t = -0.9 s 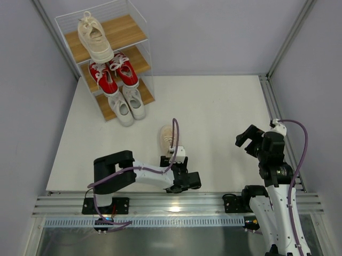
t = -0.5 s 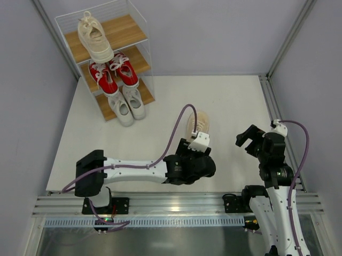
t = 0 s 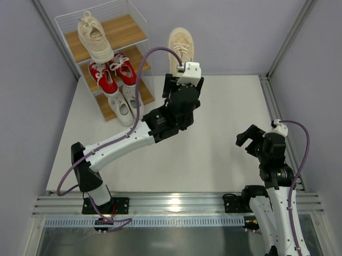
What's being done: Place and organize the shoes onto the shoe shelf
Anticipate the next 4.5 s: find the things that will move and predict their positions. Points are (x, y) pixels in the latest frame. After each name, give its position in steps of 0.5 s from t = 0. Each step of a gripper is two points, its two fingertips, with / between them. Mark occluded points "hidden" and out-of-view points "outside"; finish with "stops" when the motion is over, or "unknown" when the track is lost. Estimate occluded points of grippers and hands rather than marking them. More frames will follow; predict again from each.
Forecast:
beige lace-up sneaker: (182, 57) (140, 23) (131, 22) (123, 22) (116, 22) (120, 31) stops
robot's left gripper: (172, 80)/(190, 82) (138, 46)/(156, 43) (113, 36)/(130, 29) (120, 43)/(137, 39) (115, 41)/(132, 36) (110, 35)/(132, 25) (107, 25)/(131, 14) (96, 81)/(121, 75) (71, 119)/(97, 114) (68, 124)/(94, 120)
robot's right gripper: (239, 135)/(255, 144) (240, 133)/(258, 143) (240, 132)/(258, 141) (240, 131)/(258, 141) (241, 131)/(259, 140) (242, 131)/(259, 140) (242, 131)/(260, 140) (238, 132)/(256, 140) (231, 130)/(248, 135) (226, 127)/(242, 128)

